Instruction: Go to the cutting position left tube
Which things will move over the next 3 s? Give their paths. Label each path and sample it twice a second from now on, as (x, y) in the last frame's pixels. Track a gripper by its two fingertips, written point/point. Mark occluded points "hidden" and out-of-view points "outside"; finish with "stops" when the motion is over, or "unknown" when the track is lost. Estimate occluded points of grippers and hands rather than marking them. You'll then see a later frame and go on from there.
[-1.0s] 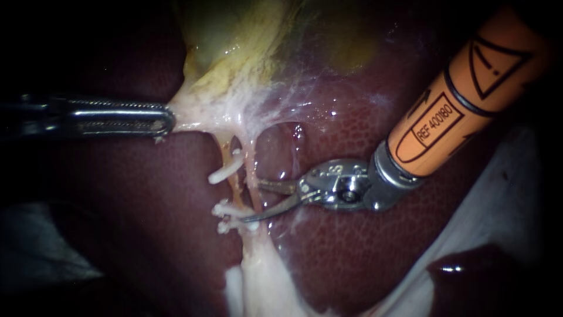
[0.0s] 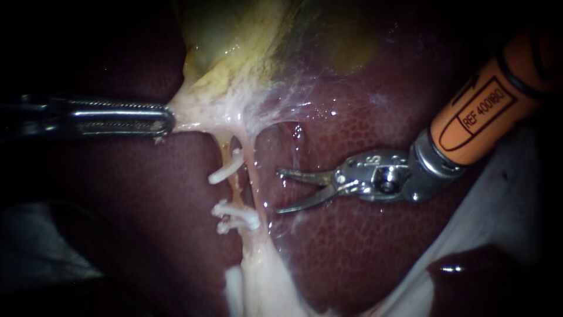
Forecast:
right gripper: (276, 172)/(274, 211) (263, 174)/(261, 213) (249, 175)/(247, 214) (241, 177)/(241, 216) (233, 184)/(232, 225) (204, 191)/(208, 232) (188, 187)/(192, 227)

